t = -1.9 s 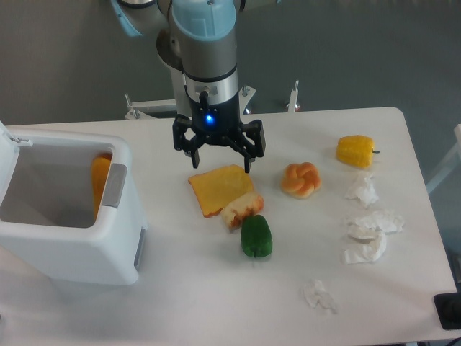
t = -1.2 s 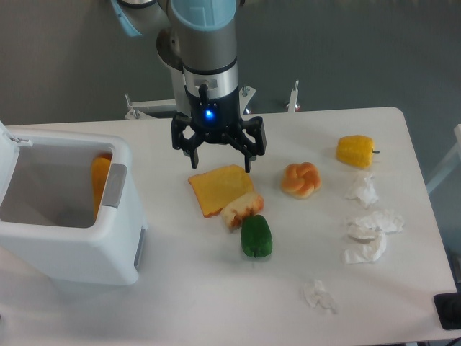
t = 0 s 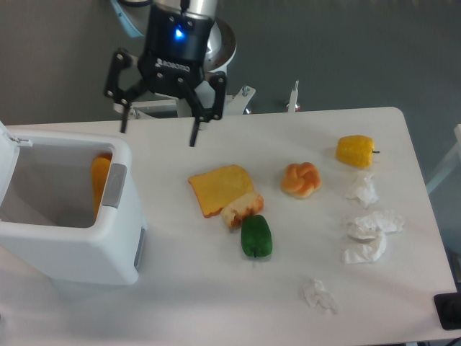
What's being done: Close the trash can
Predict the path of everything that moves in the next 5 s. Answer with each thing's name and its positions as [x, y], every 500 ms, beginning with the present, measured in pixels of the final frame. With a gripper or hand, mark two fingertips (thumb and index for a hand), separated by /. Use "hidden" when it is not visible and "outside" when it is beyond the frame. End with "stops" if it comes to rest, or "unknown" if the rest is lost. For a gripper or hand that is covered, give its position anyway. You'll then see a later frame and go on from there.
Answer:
gripper: [190, 144]/[127, 132] [121, 129]/[54, 100] [70, 112]/outside [9, 101]/outside outside outside outside outside outside outside outside

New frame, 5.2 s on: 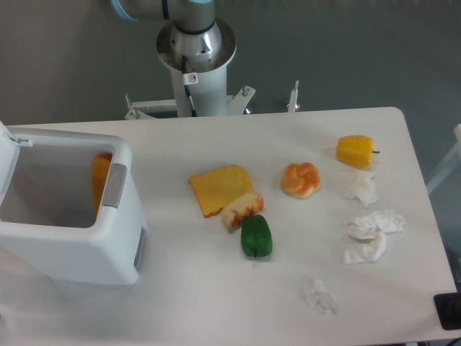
white trash can: [58, 202] [58, 202] [58, 202] [58, 202] [58, 202] [77, 203] [107, 204] [137, 205] [146, 200] stops
white trash can lid: [3, 159] [3, 159] [3, 159] [3, 159] [3, 159] [19, 155] [44, 151] [69, 146] [78, 140] stops
long orange bread loaf: [102, 189] [102, 189] [102, 189] [102, 189] [102, 189] [122, 191] [153, 195] [185, 199] [194, 193] stops
human hand: outside outside outside outside outside outside outside [150, 261]/[141, 223] [159, 253]/[150, 215] outside outside
gripper: outside outside outside outside [44, 51]/outside [169, 50]/[98, 12] [257, 45]/[192, 16] [305, 43]/[246, 27] [271, 40]/[208, 18] [136, 38]/outside [80, 38]/outside

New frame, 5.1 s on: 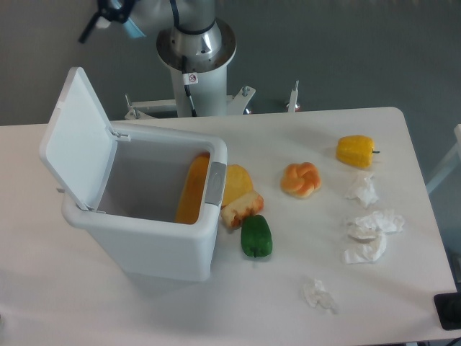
white trash can lid: [79, 140] [79, 140] [79, 140] [79, 140] [79, 140] [79, 140] [79, 140] [83, 140] [95, 144] [113, 151] [123, 155]
gripper: [76, 39]/outside [28, 42]/outside outside outside outside outside [4, 107]/outside [17, 114]/outside [45, 123]/outside [106, 137]/[42, 115] [121, 142]/[59, 122]

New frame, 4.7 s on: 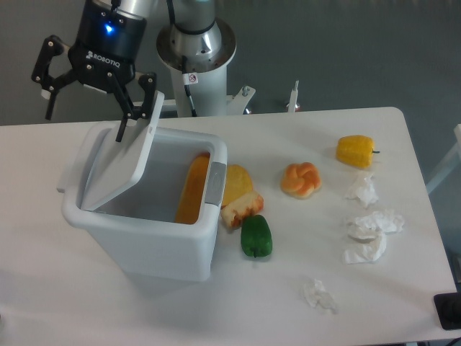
white trash can lid: [121, 154] [125, 156] [128, 158] [128, 158] [130, 159] [133, 162] [137, 165] [140, 169] [142, 171] stops
gripper: [118, 138]/[54, 119] [123, 143]/[61, 124] [132, 146]/[70, 129] [132, 146]/[70, 129] [135, 146]/[73, 130] [151, 150]/[92, 136] [167, 159]/[109, 147] [186, 163]/[129, 153] [187, 168]/[130, 157] [187, 172]/[132, 161] [187, 172]/[132, 165]

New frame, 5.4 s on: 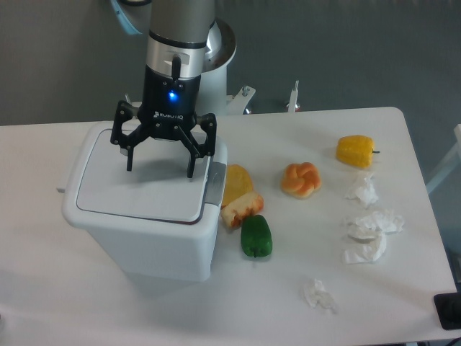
gripper: [187, 174]/[132, 167] [189, 175]/[134, 170] [190, 174]/[135, 170] [190, 174]/[135, 171] [189, 176]/[135, 173] [188, 177]/[134, 175] [189, 178]/[135, 176] [191, 176]/[137, 175] [196, 183]/[141, 184] [199, 198]/[145, 200] [198, 199]/[144, 200]

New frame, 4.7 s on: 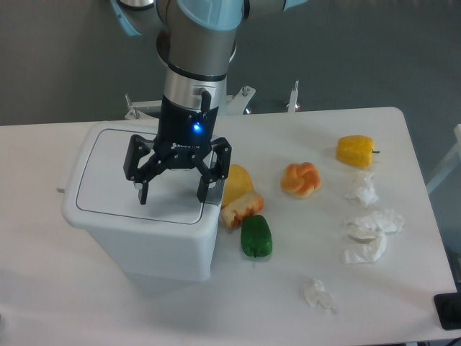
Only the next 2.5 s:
gripper: [199, 199]/[144, 200] [197, 198]/[143, 200] [193, 196]/[138, 197] [199, 194]/[140, 192] [261, 186]/[203, 177] [336, 124]/[284, 115]

